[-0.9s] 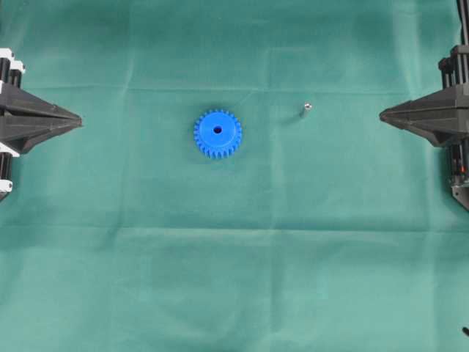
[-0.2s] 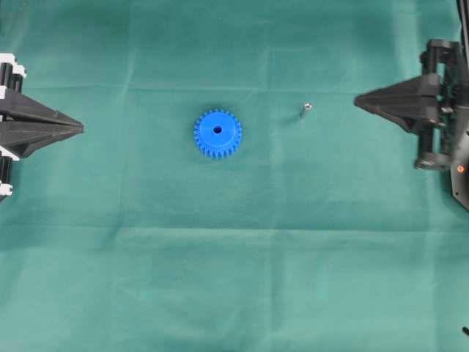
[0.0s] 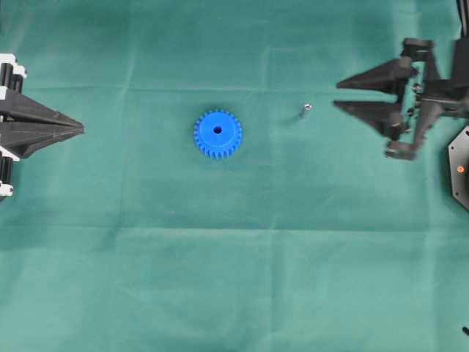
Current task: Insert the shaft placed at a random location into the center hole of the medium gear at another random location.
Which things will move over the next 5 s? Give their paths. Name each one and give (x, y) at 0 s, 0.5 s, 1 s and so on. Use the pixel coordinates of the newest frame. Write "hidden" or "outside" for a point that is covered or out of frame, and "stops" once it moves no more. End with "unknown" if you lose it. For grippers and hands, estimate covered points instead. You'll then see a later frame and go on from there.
small metal shaft: (306, 110) (306, 110) (306, 110) (306, 109) (305, 101) (305, 94) (277, 103) (234, 111) (214, 113) (213, 118) (212, 117)
robot's right gripper: (350, 95) (321, 98) (318, 101) (318, 103) (317, 98) (319, 88) (297, 96) (238, 106) (224, 108) (223, 115) (221, 114)

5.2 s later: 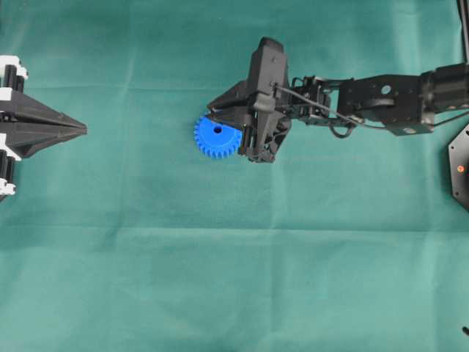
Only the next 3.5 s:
small metal shaft: (211, 115) (213, 120) (214, 123) (216, 128) stops
robot's right gripper: (220, 110) (221, 115) (223, 118) (224, 125) (224, 126) (224, 128) (223, 130) (223, 118)

